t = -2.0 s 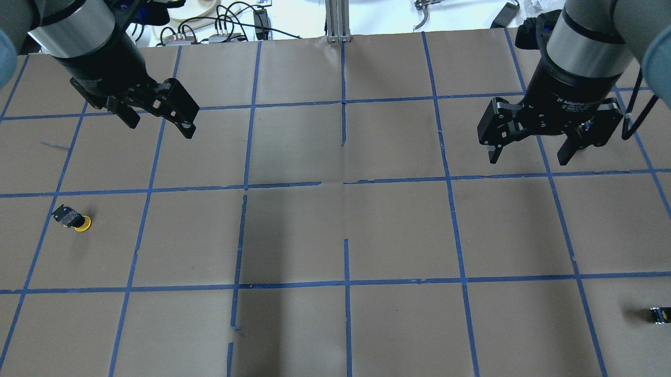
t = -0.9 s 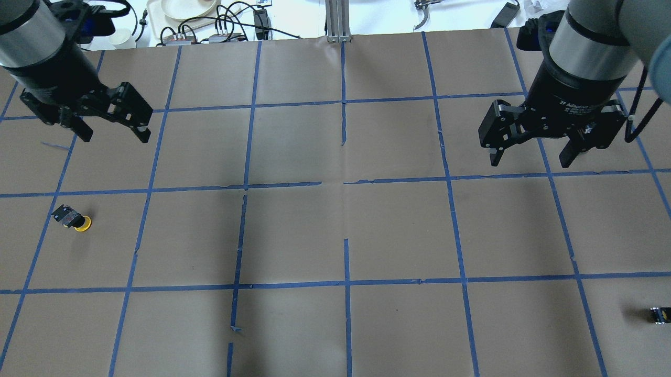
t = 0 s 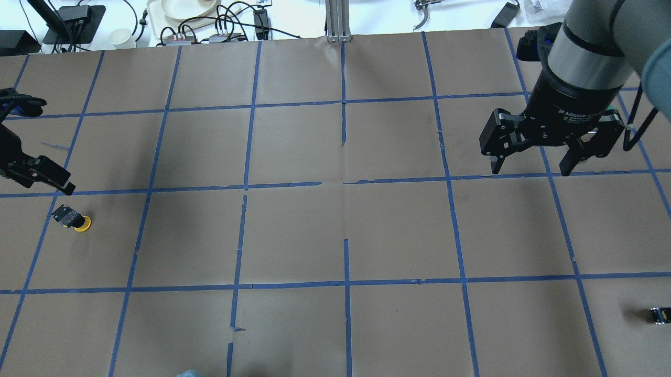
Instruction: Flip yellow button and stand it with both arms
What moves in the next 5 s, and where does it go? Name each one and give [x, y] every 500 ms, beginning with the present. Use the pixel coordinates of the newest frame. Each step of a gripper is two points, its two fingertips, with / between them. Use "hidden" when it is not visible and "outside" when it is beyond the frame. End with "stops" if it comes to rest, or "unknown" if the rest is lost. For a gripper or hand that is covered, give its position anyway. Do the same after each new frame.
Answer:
yellow push button: [71, 219] [71, 219] [71, 219] [72, 218] [80, 208] [125, 184] [206, 163] [272, 141] [326, 118] [361, 103] [370, 103]
robot's left gripper: [32, 182]/[70, 189] [39, 185]/[64, 204] [54, 200]/[72, 224] [61, 207]/[74, 227] [66, 205]/[72, 214] [111, 177]/[117, 184] [196, 161]/[202, 163] [274, 147]/[280, 141] [321, 125]/[324, 112] [359, 111]/[360, 95] [366, 112]/[366, 96]
robot's right gripper: [496, 169]/[559, 172] [494, 170]/[557, 173] [492, 171]/[555, 173] [491, 172]/[553, 175] [490, 176]/[552, 178] [489, 176]/[551, 179] [484, 175]/[545, 180] [457, 165]/[513, 184] [446, 137]/[490, 175] [422, 101]/[451, 154] [413, 81]/[436, 143]

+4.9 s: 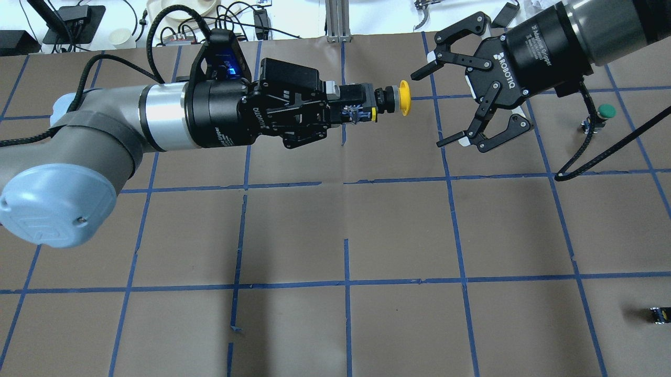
yellow push button: [370, 103] [371, 103] [371, 103] [371, 103] [371, 103] [371, 103] [371, 103] [374, 108] [375, 109] [375, 109] [384, 110]
robot's right gripper: [414, 81]/[437, 142] [406, 73]/[426, 142] [397, 66]/[412, 138] [395, 72]/[410, 143] [391, 77]/[405, 144] [391, 79]/[404, 144] [390, 86]/[403, 148] [387, 101]/[394, 140] [387, 104]/[393, 135] stops

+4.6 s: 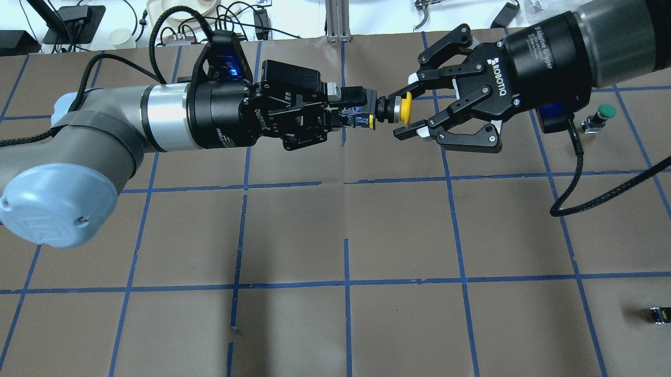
yellow push button: [375, 109] [387, 111] [412, 119] [473, 147] [537, 178] [597, 187] [624, 193] [629, 196] [631, 190] [633, 194] [623, 208]
robot's left gripper: [367, 115]/[367, 98] [363, 123]/[363, 91] [351, 134]/[357, 102] [305, 144]/[317, 120] [236, 149]/[261, 140] [144, 116]/[187, 116] [145, 118]/[199, 120] [134, 124]/[189, 121] [112, 118]/[170, 116] [125, 115]/[180, 114] [132, 108]/[186, 106]
robot's right gripper: [389, 103]/[394, 133] [390, 103]/[396, 132] [424, 107]/[431, 134] [478, 137]/[493, 159] [535, 162]/[555, 171] [592, 172]/[612, 171] [629, 185]/[649, 179] [627, 190]/[647, 183] [626, 182]/[645, 174] [626, 187]/[646, 181] [617, 199]/[636, 194]

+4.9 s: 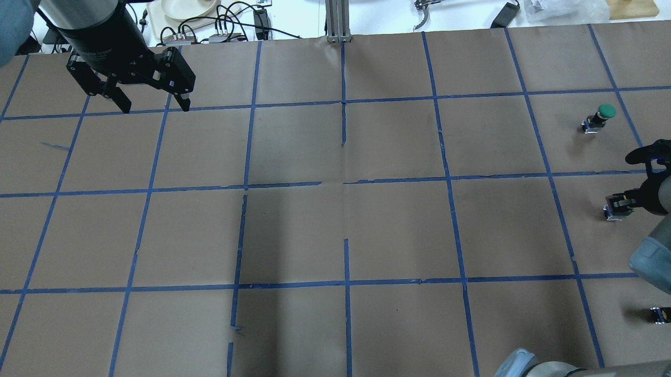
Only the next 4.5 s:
robot's left gripper: [130, 109]/[185, 108] [131, 97]/[187, 95] [138, 86]/[196, 87] [136, 89]/[194, 89] [118, 109]/[176, 106] [116, 116]/[174, 113] stops
robot's right gripper: [617, 198]/[636, 194] [624, 202]/[644, 198] [627, 206]/[649, 201] [622, 211]/[668, 202] [625, 204]/outside [587, 172]/[643, 174] [500, 170]/[557, 168] [476, 179]/[535, 178] stops

